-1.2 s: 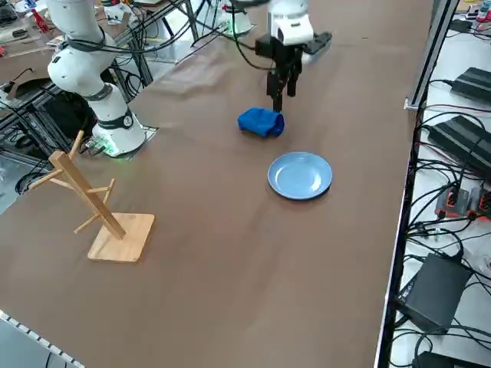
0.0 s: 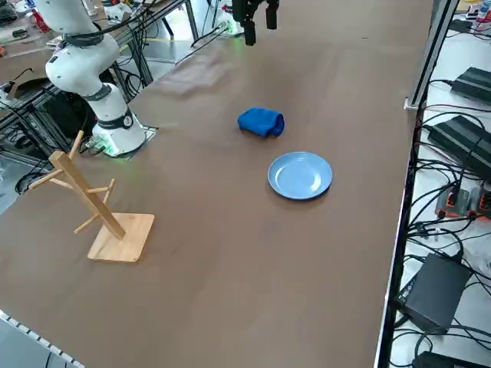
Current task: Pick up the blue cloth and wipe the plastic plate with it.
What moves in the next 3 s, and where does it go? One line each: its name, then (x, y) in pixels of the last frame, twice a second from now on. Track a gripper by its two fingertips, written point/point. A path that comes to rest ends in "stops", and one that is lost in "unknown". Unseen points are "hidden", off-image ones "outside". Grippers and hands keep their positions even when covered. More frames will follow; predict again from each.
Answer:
gripper: (250, 45)/(272, 30) (249, 45)/(272, 30) (243, 40)/(268, 25) (233, 47)/(260, 32) (233, 47)/(259, 32) (234, 46)/(260, 30) (235, 41)/(260, 26)

